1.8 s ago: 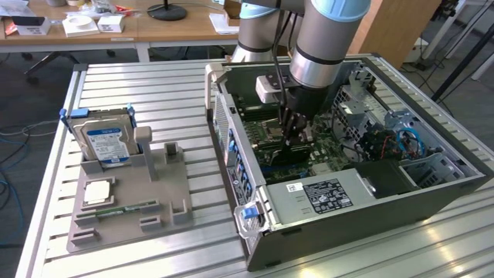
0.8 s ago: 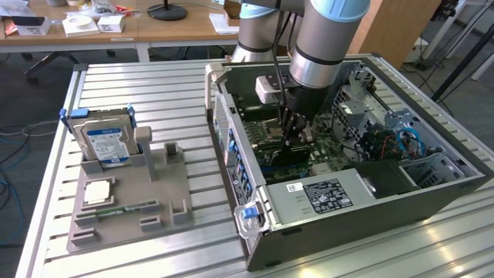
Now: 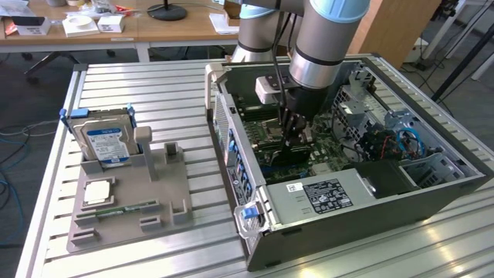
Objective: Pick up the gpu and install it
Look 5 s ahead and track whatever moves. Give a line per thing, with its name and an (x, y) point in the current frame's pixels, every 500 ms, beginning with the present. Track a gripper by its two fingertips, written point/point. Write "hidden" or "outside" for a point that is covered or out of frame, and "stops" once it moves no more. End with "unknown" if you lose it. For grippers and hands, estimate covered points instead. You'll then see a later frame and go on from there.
gripper: (285, 149)/(285, 149) (284, 150)/(285, 150) (284, 150)/(284, 150) (284, 150)/(284, 150) (284, 149)/(284, 150) (285, 146)/(285, 147) (287, 143)/(287, 143) (288, 139)/(288, 139) (289, 135)/(289, 135) (291, 130)/(291, 130) (292, 125)/(292, 125)

